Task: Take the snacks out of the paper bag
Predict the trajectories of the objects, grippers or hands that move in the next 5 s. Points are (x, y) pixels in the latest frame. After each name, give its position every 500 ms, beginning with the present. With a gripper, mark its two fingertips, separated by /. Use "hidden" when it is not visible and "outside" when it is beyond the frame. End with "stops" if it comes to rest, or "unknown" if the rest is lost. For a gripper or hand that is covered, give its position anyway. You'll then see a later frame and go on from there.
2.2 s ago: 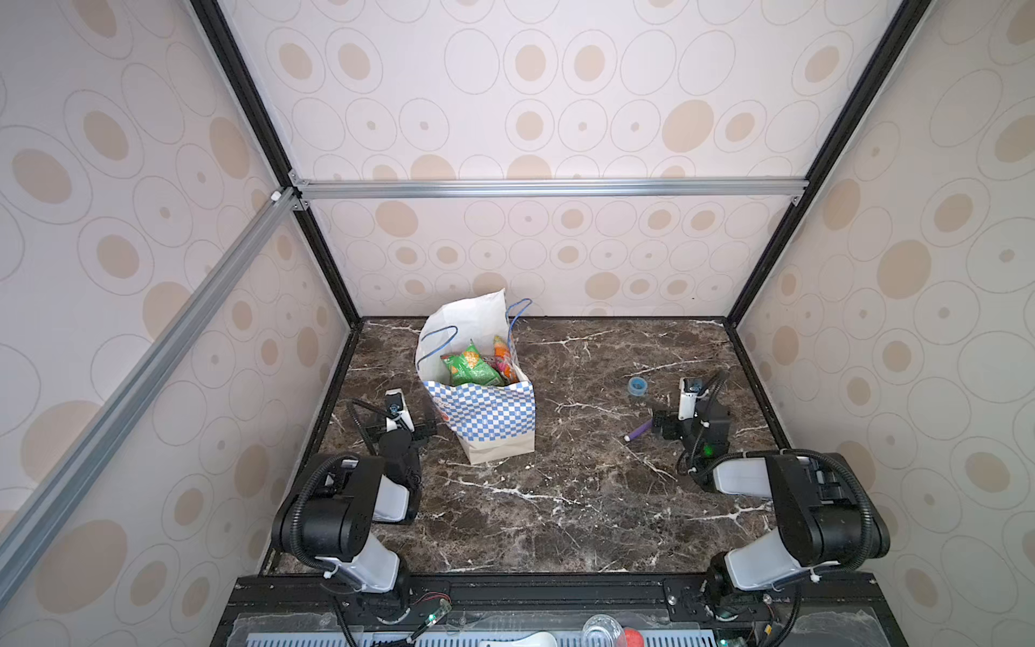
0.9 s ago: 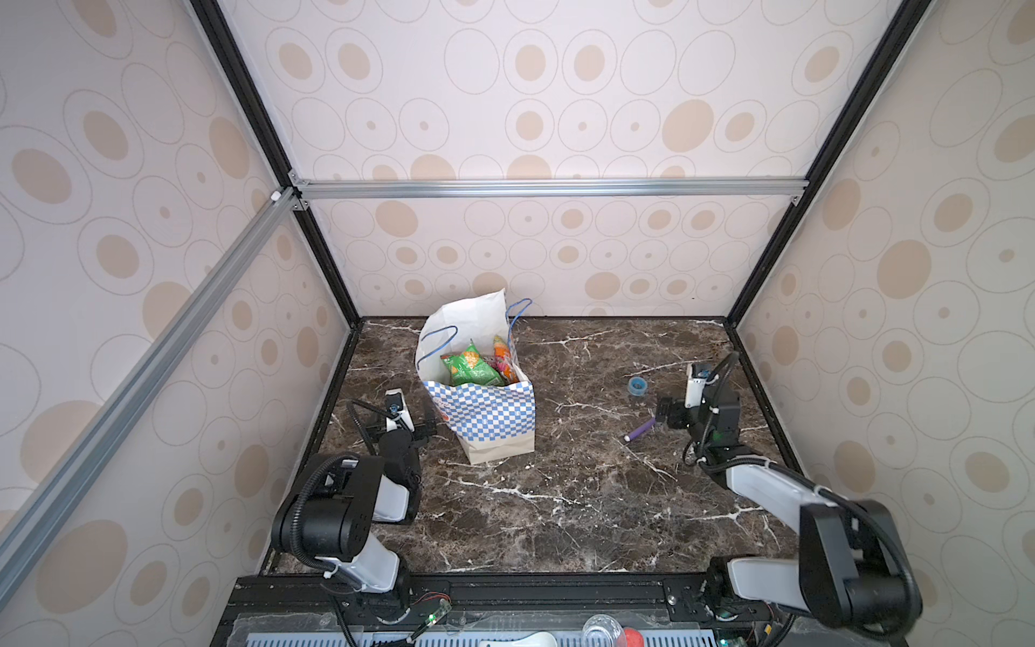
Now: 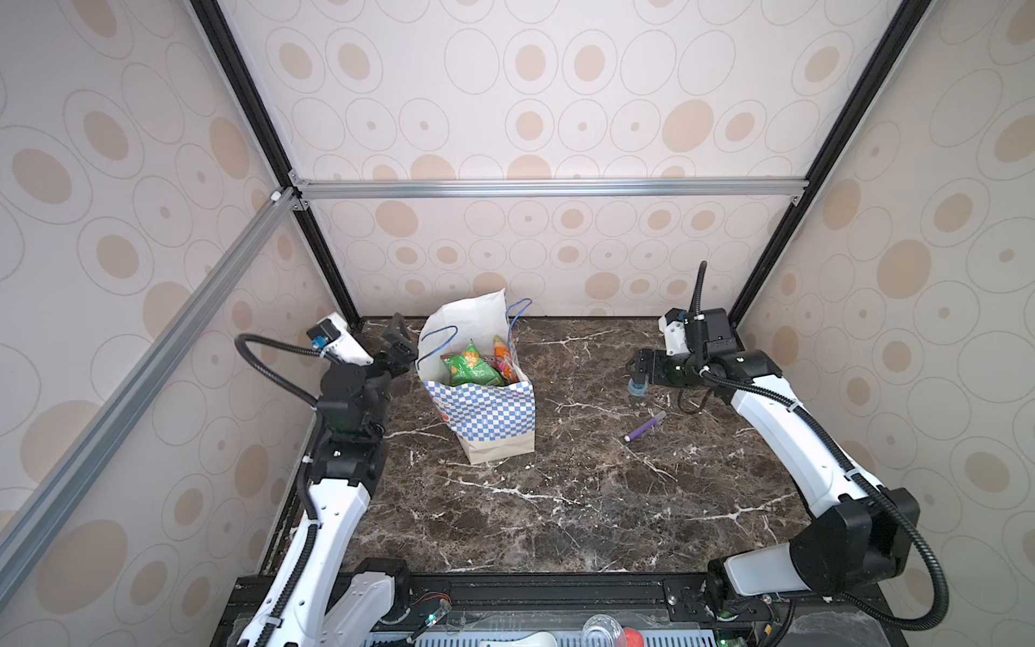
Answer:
robot's left gripper: (366, 337)/(398, 317) (474, 289)/(503, 281) (469, 321)/(489, 316) (476, 361)/(500, 358) (477, 367)/(497, 365) (482, 365)/(482, 365) (473, 326)/(473, 326) (464, 319)/(486, 316) (471, 343)/(501, 340) (475, 360)/(500, 357) (477, 362)/(503, 361)
robot's right gripper: (627, 367)/(661, 370) (580, 374)/(612, 367) (553, 389)/(578, 375) (545, 393)/(569, 376) (542, 394)/(567, 378) (544, 392)/(570, 375) stops

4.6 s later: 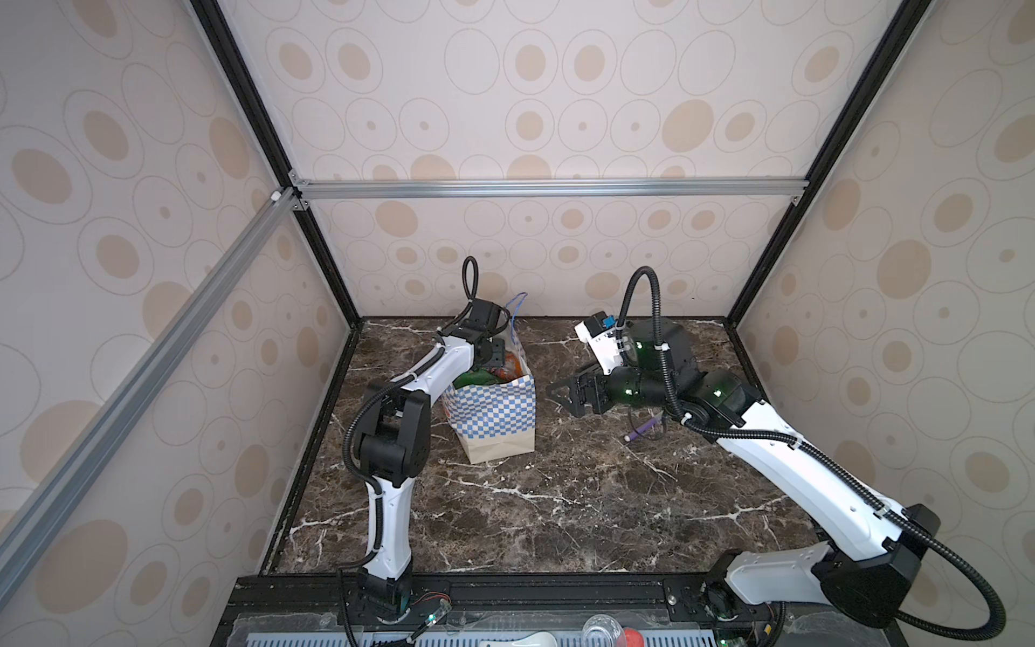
green snack packet: (474, 375) (477, 377) hidden hidden (474, 374) (471, 362) (472, 340) (479, 322) (474, 326) (469, 325) (474, 314)
robot's left gripper: (476, 360)/(499, 358) (479, 368)/(507, 366) (481, 375)/(507, 374) (493, 371)/(495, 371) (489, 358)/(489, 358) (482, 332)/(482, 332) (478, 299)/(478, 299) (486, 281)/(487, 281) (484, 287)/(485, 287) (476, 285)/(477, 285) (436, 268)/(469, 260)
robot's right gripper: (547, 390)/(575, 373) (547, 390)/(575, 373) (547, 390)/(575, 373) (547, 390)/(575, 374) (547, 390)/(575, 374) (547, 390)/(575, 373) (546, 387)/(574, 370) (543, 379)/(571, 363) (497, 319)/(528, 314) (474, 310)/(479, 309) (482, 308)/(482, 308)

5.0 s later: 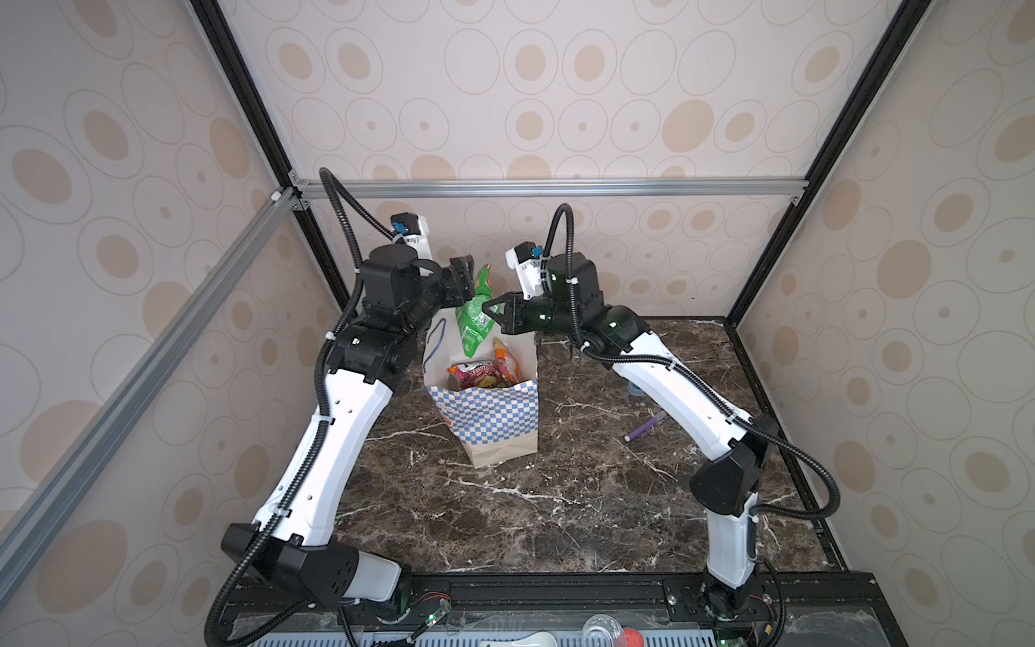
green snack packet: (474, 314) (554, 302) (594, 341) (593, 390) (587, 410) stops
robot's left gripper: (436, 268)/(469, 260) (468, 277)/(504, 275) (564, 342)/(605, 361) (561, 370)/(599, 396) (554, 368)/(592, 394) (544, 332)/(587, 352) (466, 287)/(501, 282) (485, 326)/(512, 321) (478, 366)/(510, 363) (467, 382)/(503, 379) (477, 383)/(497, 380)
robot's right gripper: (482, 308)/(482, 308) (553, 287)/(553, 287) (618, 345)/(618, 345) (584, 390)/(584, 390) (596, 414)/(605, 420) (607, 381)/(633, 393) (565, 366)/(592, 361) (562, 375)/(590, 368) stops

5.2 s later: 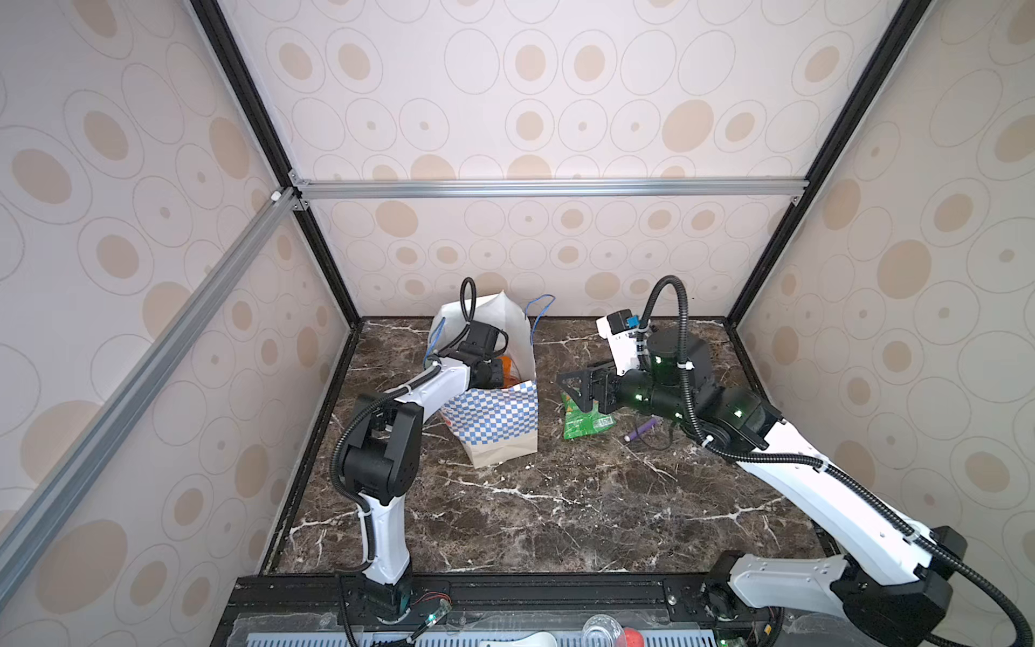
orange snack packet: (490, 378) (487, 378) (490, 366) (490, 348) (490, 335) (490, 313) (496, 280) (572, 284) (640, 337) (637, 396) (619, 404)
robot's left gripper: (486, 377)/(490, 377) (485, 376)/(487, 376) (485, 361)/(486, 360) (485, 339)/(486, 338) (483, 330)/(484, 330) (479, 308)/(480, 307) (477, 282)/(479, 281) (556, 280)/(557, 280) (642, 337)/(644, 337) (636, 381)/(637, 381) (616, 393)/(617, 393)
robot's right gripper: (559, 379)/(587, 368) (558, 379)/(586, 368) (552, 381)/(585, 367) (549, 381)/(582, 366) (549, 381)/(582, 366) (549, 379)/(583, 364) (556, 379)/(591, 364) (578, 388)/(617, 375) (660, 431)/(704, 431) (670, 439)/(716, 443) (663, 444)/(707, 447)

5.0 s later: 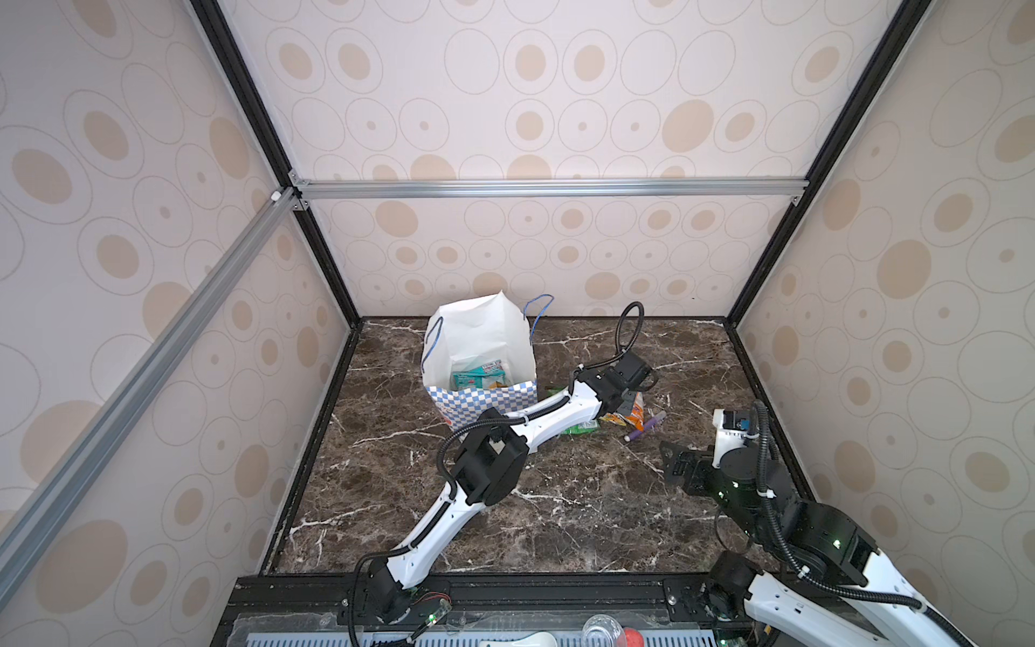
robot's left gripper: (614, 392)/(616, 392) (598, 390)/(618, 392) (609, 341)/(644, 343) (581, 280)/(623, 282) (510, 284)/(553, 283) (467, 329)/(502, 325) (471, 348)/(504, 343) (478, 384)/(509, 382) (487, 396)/(515, 394) (500, 396)/(503, 396) (500, 382)/(500, 382)
robot's right gripper: (663, 444)/(707, 447) (659, 444)/(703, 447) (651, 441)/(695, 444) (641, 430)/(684, 431) (587, 387)/(624, 375) (575, 392)/(610, 377) stops

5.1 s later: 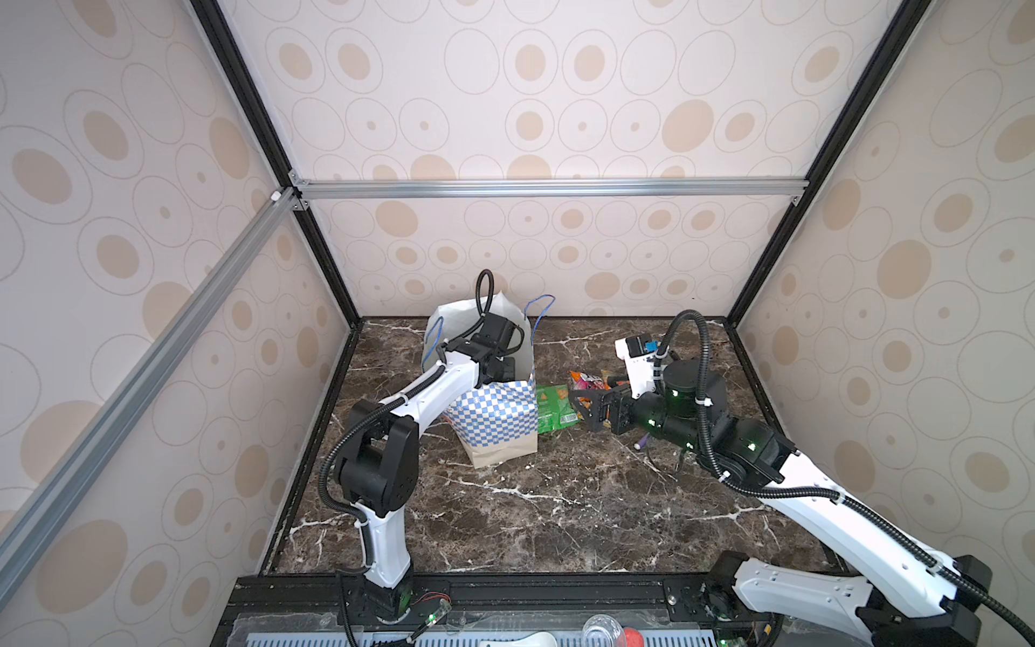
yellow snack packet: hidden hidden hidden (492, 344) (502, 324) (577, 368) (613, 420) (607, 441) (602, 447) stops
robot's left gripper: (500, 377)/(500, 377) (498, 353)/(498, 353) (493, 329)/(493, 329) (487, 313)/(487, 313) (494, 282)/(494, 282) (578, 322)/(578, 322) (627, 381)/(627, 381) (615, 407)/(623, 409) (611, 395)/(636, 402) (606, 355)/(641, 364) (527, 303)/(575, 304)
robot's right gripper: (572, 394)/(607, 380) (572, 396)/(607, 382) (572, 396)/(607, 382) (571, 396)/(606, 382) (575, 390)/(612, 379) (625, 386)/(670, 382) (712, 409)/(764, 418) (705, 419)/(758, 427) (693, 423)/(745, 429) (637, 434)/(681, 423) (582, 440)/(614, 419)

